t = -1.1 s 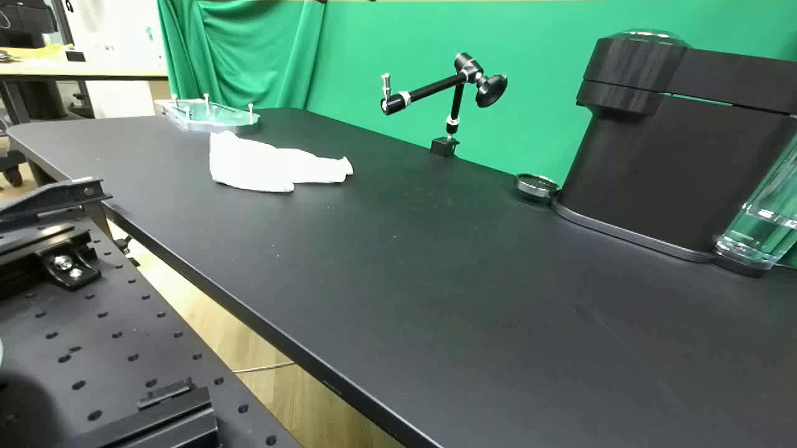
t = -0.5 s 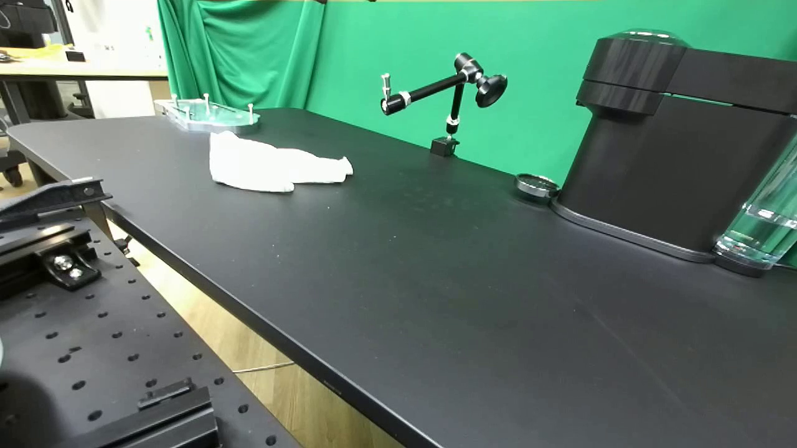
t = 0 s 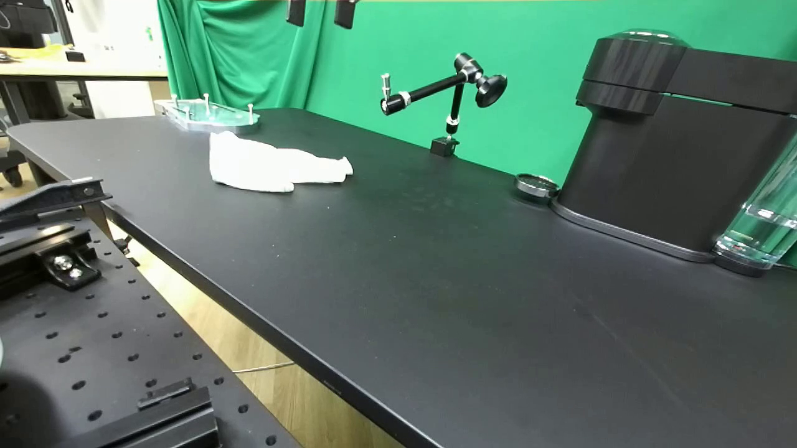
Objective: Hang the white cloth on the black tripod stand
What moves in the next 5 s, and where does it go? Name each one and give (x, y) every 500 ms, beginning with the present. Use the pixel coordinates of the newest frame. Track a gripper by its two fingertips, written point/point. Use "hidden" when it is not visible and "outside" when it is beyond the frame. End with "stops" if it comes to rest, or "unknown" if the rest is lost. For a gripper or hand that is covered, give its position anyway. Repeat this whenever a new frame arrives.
white cloth: (268, 164) (268, 164) (268, 164) (268, 164) (268, 165) (271, 165) (285, 161) (313, 149) (349, 131) (385, 113) (401, 101)
black two-finger gripper: (295, 25)/(342, 27) (262, 81)/(311, 87) (251, 106)/(301, 115) (243, 131)/(295, 142) (246, 160)/(296, 171) (252, 177)/(284, 181) (281, 169)/(294, 169) (316, 139)/(324, 139) (352, 96)/(359, 96) (389, 54)/(395, 54) (406, 41)/(412, 41)

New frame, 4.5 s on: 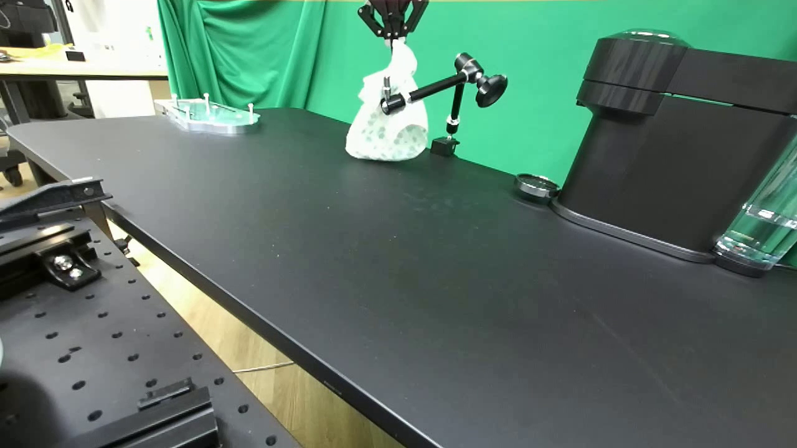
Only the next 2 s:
white cloth: (387, 112) (402, 100) (414, 91) (412, 104) (409, 116)
black two-finger gripper: (391, 51)/(397, 51) (407, 40)/(413, 40) (420, 33)/(428, 33) (413, 51)/(433, 48) (405, 69)/(438, 62)

